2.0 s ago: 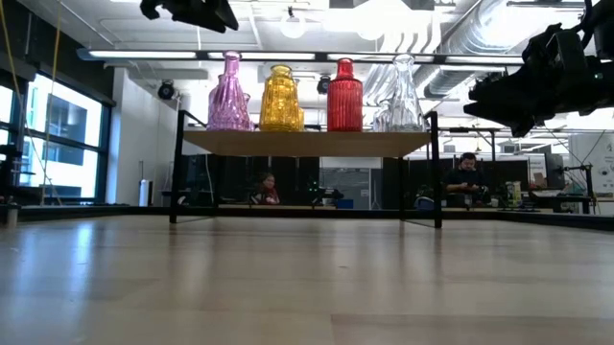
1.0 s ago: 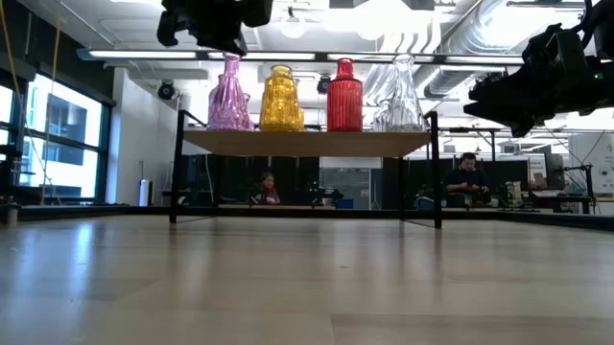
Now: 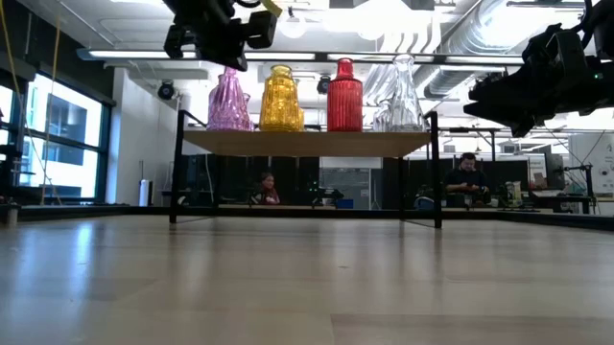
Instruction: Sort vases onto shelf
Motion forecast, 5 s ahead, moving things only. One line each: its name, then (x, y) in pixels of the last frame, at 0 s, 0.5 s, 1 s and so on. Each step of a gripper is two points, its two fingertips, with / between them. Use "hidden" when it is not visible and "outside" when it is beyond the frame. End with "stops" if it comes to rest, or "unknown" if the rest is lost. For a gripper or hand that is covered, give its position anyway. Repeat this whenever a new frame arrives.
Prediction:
robot's left gripper: (247, 66)/(247, 66) (241, 71)/(241, 71) (236, 73)/(236, 73) (235, 70)/(235, 70) (247, 34)/(247, 34) outside outside outside (234, 12)/(236, 13) (240, 44)/(242, 44) (239, 67)/(241, 66)

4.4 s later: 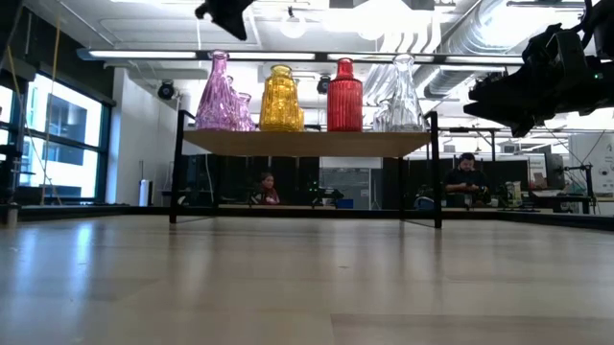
robot's left gripper: (241, 36)/(243, 36) (239, 63)/(241, 62) (239, 82)/(241, 81) (246, 81)/(248, 79) (243, 82)/(246, 81) (240, 85)/(244, 83) (234, 97)/(240, 94) (235, 98)/(239, 97) (237, 97)/(238, 97) (233, 98)/(234, 98) (240, 97)/(242, 96)

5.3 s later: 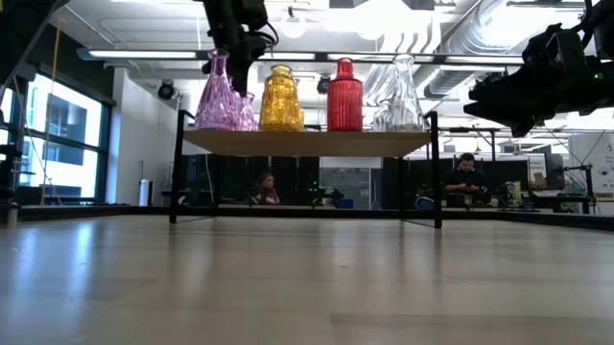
robot's left gripper: (239, 97)/(242, 96) (241, 101)/(243, 101) (240, 102)/(241, 102) (231, 100)/(232, 100) (231, 100)/(232, 100) (230, 101)/(232, 100) (231, 100)/(233, 100) (227, 101)/(232, 100) (227, 95)/(232, 93) (226, 75)/(231, 73) (218, 35)/(223, 31)

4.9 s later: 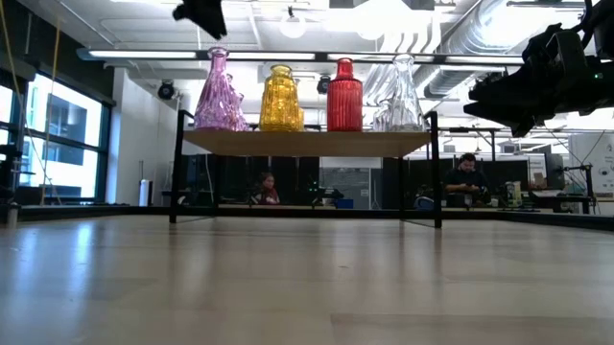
robot's left gripper: (221, 43)/(225, 40) (204, 25)/(208, 21) (182, 22)/(185, 17) (171, 46)/(173, 40) (179, 66)/(180, 60) (180, 92)/(180, 87) (180, 99)/(181, 93) stops

